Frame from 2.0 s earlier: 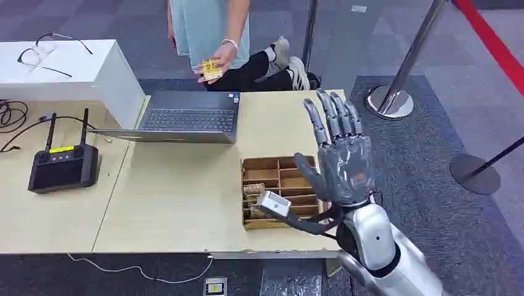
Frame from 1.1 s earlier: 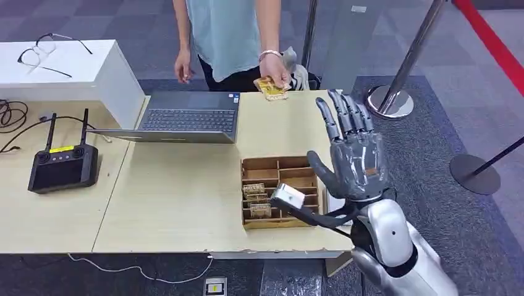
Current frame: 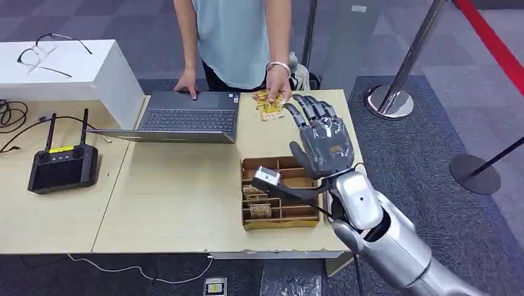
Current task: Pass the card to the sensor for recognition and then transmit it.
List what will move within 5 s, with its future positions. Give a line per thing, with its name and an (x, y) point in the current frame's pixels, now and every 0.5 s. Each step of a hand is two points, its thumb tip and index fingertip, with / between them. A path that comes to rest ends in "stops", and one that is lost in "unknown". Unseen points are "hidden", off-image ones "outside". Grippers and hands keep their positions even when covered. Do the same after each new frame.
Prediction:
yellow card: (271, 111) (271, 115) (271, 109) (274, 116) (278, 123) (288, 127) (318, 136) (342, 153) (348, 172) (345, 187) (340, 194)
stack of yellow cards: (266, 99) (267, 101) (267, 96) (269, 102) (274, 111) (278, 117) hidden hidden hidden (264, 74) hidden
robot hand: (293, 144)/(287, 105) (282, 147)/(274, 109) (282, 145)/(273, 107) (284, 138)/(278, 115) (286, 131)/(280, 118) (292, 131)/(287, 119) (321, 141)/(317, 129) (343, 157)/(340, 145) (348, 175)/(346, 163) (345, 191)/(342, 179) (339, 201)/(337, 190)
human hand on the left: (194, 98)/(175, 91) (182, 69)/(174, 71) outside outside (182, 91)/(172, 108) (183, 91)/(173, 108) (183, 90)/(173, 109) (175, 81)/(166, 91) (184, 73)/(181, 78) (191, 78)/(190, 84) (195, 77)/(193, 81)
human hand on the right: (272, 100)/(276, 100) (274, 103)/(276, 102) (273, 96)/(273, 97) (276, 103)/(274, 102) (283, 111)/(273, 112) (283, 111)/(274, 116) (265, 95)/(267, 107) (261, 92)/(265, 105) (264, 89)/(264, 95) (269, 76)/(265, 77) (275, 66)/(272, 69)

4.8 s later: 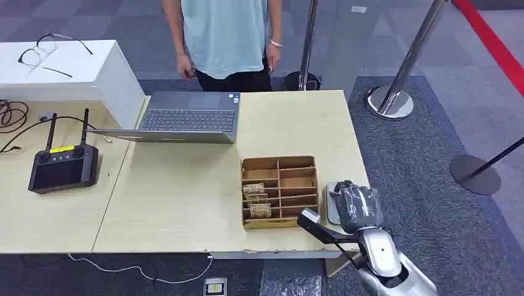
yellow card: (341, 194) (338, 195) (338, 195) (346, 176) (338, 143) (325, 115) (300, 103) (279, 106) (275, 112) (270, 119) (272, 118)
stack of yellow cards: hidden (279, 60) hidden (277, 64) (283, 63) (293, 69) (290, 80) (273, 86) hidden hidden hidden
robot hand: (341, 199)/(338, 187) (337, 205)/(337, 194) (337, 205)/(337, 194) (346, 181)/(345, 169) (340, 148)/(338, 136) (328, 120)/(325, 108) (305, 107)/(300, 95) (286, 109)/(281, 96) (279, 115)/(273, 102) (272, 122)/(265, 108) (273, 124)/(265, 106)
human hand on the left: (192, 75)/(191, 80) (199, 78)/(196, 83) (183, 87)/(178, 92) (175, 90)/(167, 92) (176, 90)/(168, 92) (176, 88)/(171, 92) (179, 80)/(178, 85) (182, 73)/(182, 78) (184, 76)/(184, 81) stops
human hand on the right: (271, 67)/(269, 71) (280, 64)/(277, 65) (268, 73)/(263, 78) (278, 63)/(273, 69) (289, 63)/(277, 67) (303, 69)/(285, 72) (302, 81)/(283, 86) (284, 90)/(268, 94) (285, 97)/(269, 99) (285, 105)/(269, 105) (284, 107)/(269, 108)

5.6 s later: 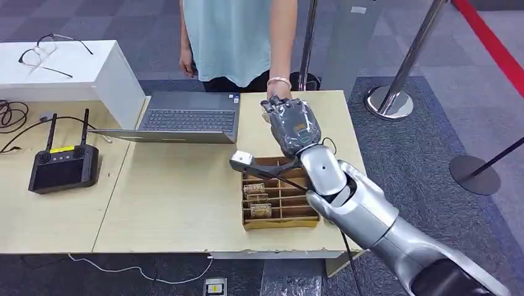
wooden card organizer: (280, 192) (280, 192) (280, 192) (280, 192) (280, 192) (280, 192) (280, 192) (280, 192) (280, 192) (285, 201) (286, 204)
robot hand: (273, 126)/(264, 103) (267, 143)/(255, 114) (261, 160)/(246, 124) (255, 177)/(237, 135) (250, 190)/(238, 164) (254, 197)/(245, 168) (257, 201)/(247, 169) (267, 199)/(259, 173) (270, 201)/(261, 175) (272, 198)/(265, 179) (271, 197)/(265, 177)
human hand on the left: (191, 72)/(191, 77) (191, 79)/(195, 84) (191, 86)/(198, 91) (191, 93)/(202, 98) (193, 92)/(206, 96) (194, 92)/(206, 97) (194, 92)/(206, 97) (195, 92)/(207, 97) (192, 89)/(201, 96) stops
human hand on the right: (283, 109)/(269, 112) (278, 95)/(266, 98) (272, 81)/(264, 84) (267, 68)/(262, 70) (266, 68)/(261, 70) (267, 66)/(262, 68) (267, 68)/(262, 70) (267, 65)/(263, 68) (269, 73)/(266, 75) (276, 77)/(273, 80) (280, 81)/(280, 86)

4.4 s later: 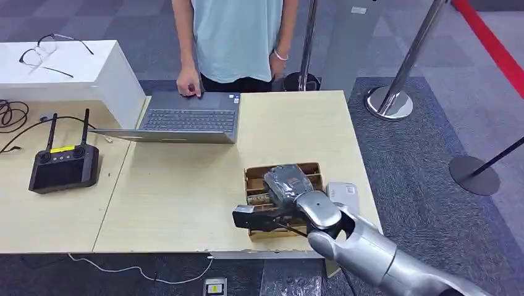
yellow card: hidden hidden (283, 92) (295, 108) (295, 110) hidden hidden hidden (276, 61) (278, 59) (282, 56)
stack of yellow cards: hidden hidden (283, 92) (295, 108) (295, 110) hidden hidden hidden (276, 61) (278, 59) (282, 56)
wooden card organizer: (285, 200) (286, 204) (286, 204) (287, 204) (287, 204) (287, 204) (287, 204) (287, 204) (291, 213) (293, 220) (293, 221)
robot hand: (272, 198)/(265, 179) (272, 198)/(265, 179) (269, 192)/(262, 171) (260, 204)/(251, 183) (259, 223)/(246, 198) (260, 224)/(249, 200) (260, 224)/(251, 203) (261, 225)/(254, 205) (261, 218)/(255, 199) (260, 204)/(254, 185) (255, 184)/(249, 167)
human hand on the left: (192, 89)/(200, 96) (192, 90)/(200, 98) (192, 89)/(199, 96) (194, 74)/(200, 80) (193, 88)/(200, 98) (192, 89)/(199, 98) stops
human hand on the right: (275, 77)/(272, 79) (279, 78)/(277, 82) (282, 91)/(292, 101) (290, 107)/(304, 112) (292, 111)/(307, 114) (286, 105)/(298, 110) (281, 98)/(290, 105) (276, 92)/(281, 100) (276, 70)/(280, 78) (275, 58)/(281, 68) (279, 55)/(285, 66)

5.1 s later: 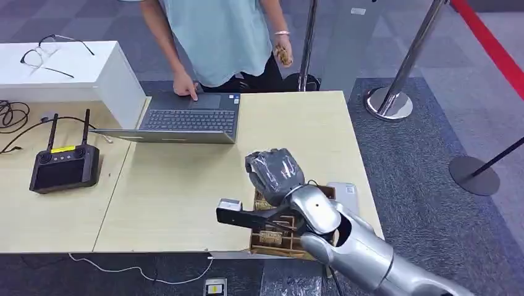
yellow card: (282, 56) (282, 64) (279, 72) (273, 78) (272, 82) (272, 82) (274, 82) (278, 79) (287, 75) (294, 77) (301, 81)
stack of yellow cards: (282, 56) (282, 64) (279, 72) (273, 78) (272, 82) (272, 82) (274, 82) (278, 79) (287, 75) (294, 77) (301, 81)
robot hand: (254, 180)/(248, 163) (254, 181)/(247, 163) (260, 209)/(241, 168) (261, 205)/(252, 179) (265, 205)/(259, 185) (269, 207)/(260, 184) (272, 206)/(263, 182) stops
human hand on the left: (189, 91)/(196, 101) (196, 85)/(195, 101) (193, 87)/(189, 93) (190, 80)/(183, 86) (187, 77)/(178, 82) (187, 73)/(178, 76) (188, 73)/(179, 77) (190, 77)/(183, 83) (192, 79)/(189, 86) (198, 75)/(195, 82) (204, 69)/(202, 75)
human hand on the right: (280, 54)/(287, 65) (287, 66)/(282, 78) (286, 74)/(278, 83) (276, 80)/(271, 89) (273, 84)/(269, 92) (273, 84)/(269, 93) (274, 84)/(270, 93) (280, 81)/(275, 90) (290, 77)/(285, 86) (297, 79)/(292, 88) (304, 83)/(299, 92)

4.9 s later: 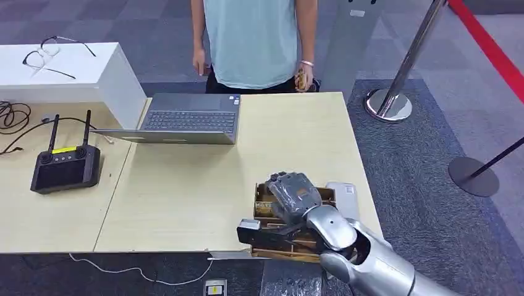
yellow card: (300, 80) (301, 87) (296, 108) (285, 147) (287, 163) stops
stack of yellow cards: (300, 80) (301, 87) (296, 108) (285, 147) (287, 163) stops
robot hand: (273, 208)/(266, 185) (269, 208)/(262, 184) (267, 211)/(260, 188) (269, 216)/(262, 195) (272, 214)/(266, 193) (273, 211)/(268, 189) (274, 211)/(268, 190) (275, 210)/(270, 192) stops
human hand on the left: (204, 69)/(201, 75) (207, 69)/(204, 76) (210, 69)/(206, 75) (212, 67)/(209, 72) (217, 68)/(215, 73) stops
human hand on the right: (305, 83)/(299, 91) (301, 87)/(300, 98) (291, 106)/(298, 123) (275, 145)/(292, 168) (277, 162)/(293, 181) (276, 163)/(292, 180) (275, 162)/(292, 180) stops

